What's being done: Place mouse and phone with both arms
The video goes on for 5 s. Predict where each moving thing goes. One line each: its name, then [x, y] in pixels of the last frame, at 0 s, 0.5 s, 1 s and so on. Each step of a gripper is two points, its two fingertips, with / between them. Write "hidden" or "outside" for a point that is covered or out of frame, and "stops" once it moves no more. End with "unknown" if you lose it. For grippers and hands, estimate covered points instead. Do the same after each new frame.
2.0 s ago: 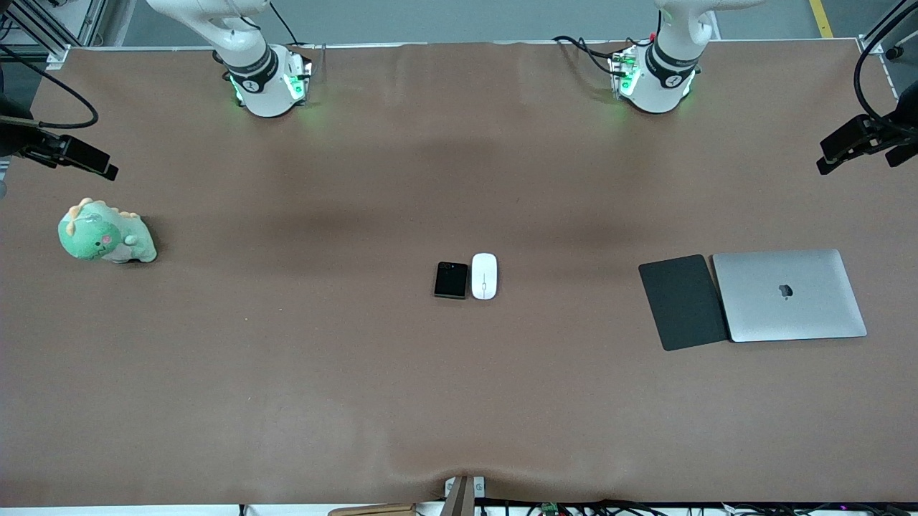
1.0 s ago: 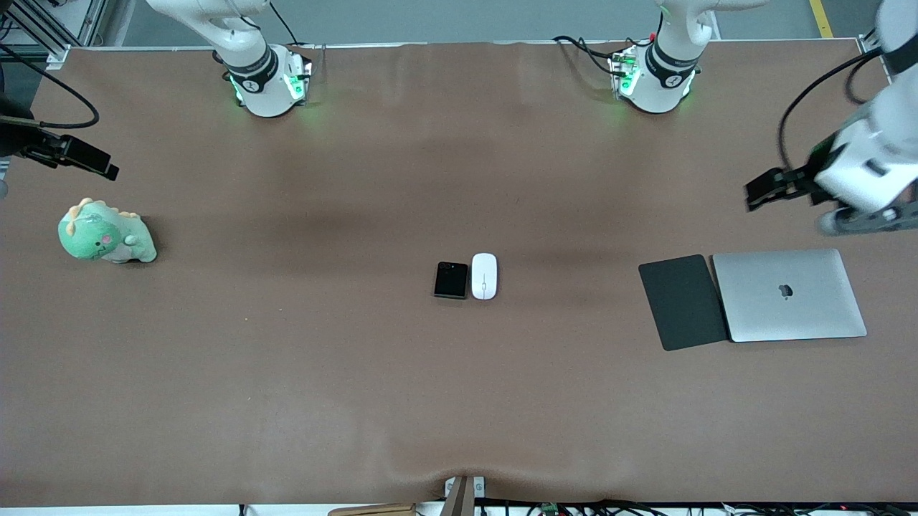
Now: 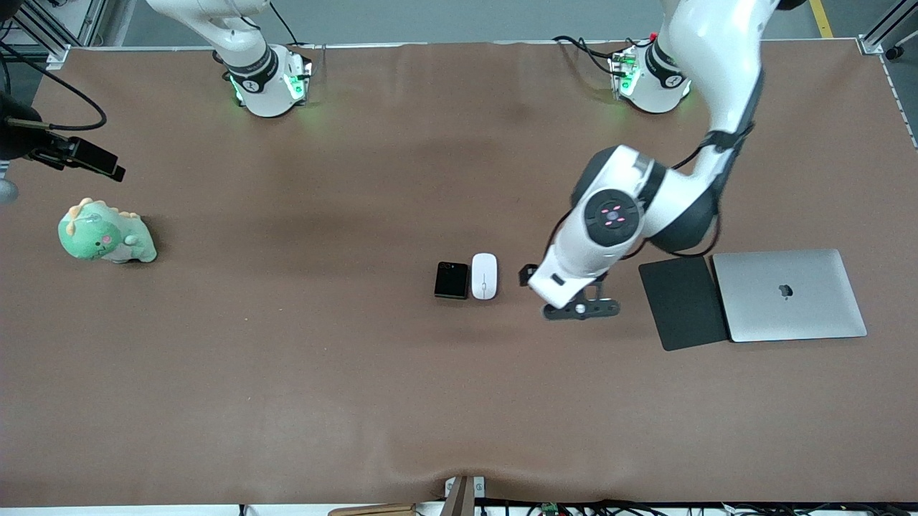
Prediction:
white computer mouse: [485, 275] [485, 275] hidden hidden hidden hidden hidden hidden [650, 314] [659, 312] [673, 309]
robot's left gripper: [531, 285]/[574, 282] [483, 283]/[522, 280] [465, 282]/[501, 280] [467, 282]/[502, 281] [468, 280]/[499, 280] [472, 280]/[497, 279] [495, 296]/[520, 295] [558, 327]/[585, 321] [630, 327]/[658, 322] [667, 326]/[693, 321] [681, 319]/[705, 314]
robot's right gripper: [69, 166]/[123, 176] [121, 180]/[175, 185] [171, 217]/[220, 220] [203, 232]/[250, 234] [232, 257]/[277, 256] [303, 272]/[347, 273] [342, 281]/[384, 278] [396, 271]/[435, 268] [424, 275]/[462, 274] [434, 273]/[471, 274] [437, 275]/[472, 277]

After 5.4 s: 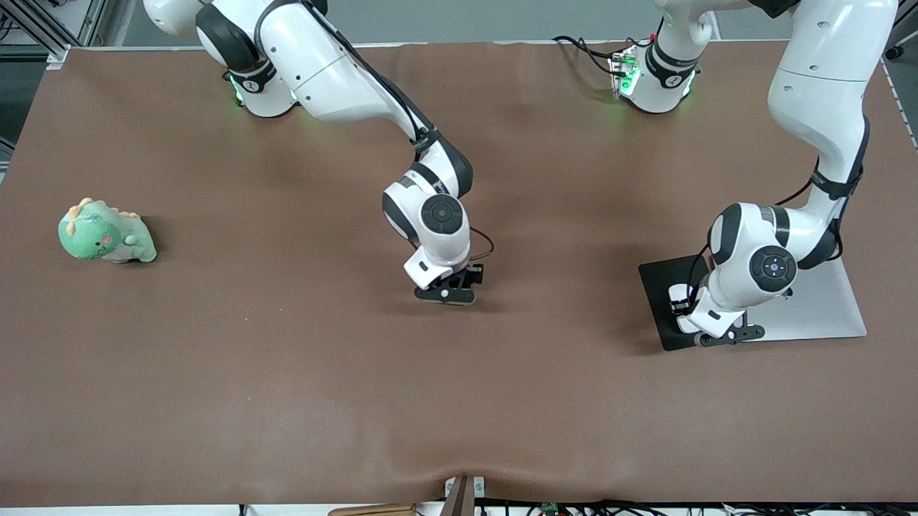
small black phone: hidden [384, 304] [260, 301] [210, 290] [177, 284] [171, 284] [179, 281] stops
robot's left gripper: [674, 315]/[698, 310] [672, 313]/[695, 309] [671, 314]/[695, 310] [669, 315]/[694, 312] [662, 321]/[700, 318] [708, 326]/[755, 320] [765, 294]/[820, 282] [789, 231]/[853, 223] [782, 204]/[846, 199] [759, 177]/[822, 175] [774, 175]/[835, 171]
robot's right gripper: [438, 281]/[468, 283] [366, 300]/[398, 306] [245, 287]/[277, 297] [169, 275]/[201, 280] [170, 276]/[201, 280] [159, 278]/[188, 280] [165, 274]/[196, 276] [144, 282]/[181, 284] [94, 302]/[143, 299] [79, 264]/[132, 262] [83, 200]/[137, 201]

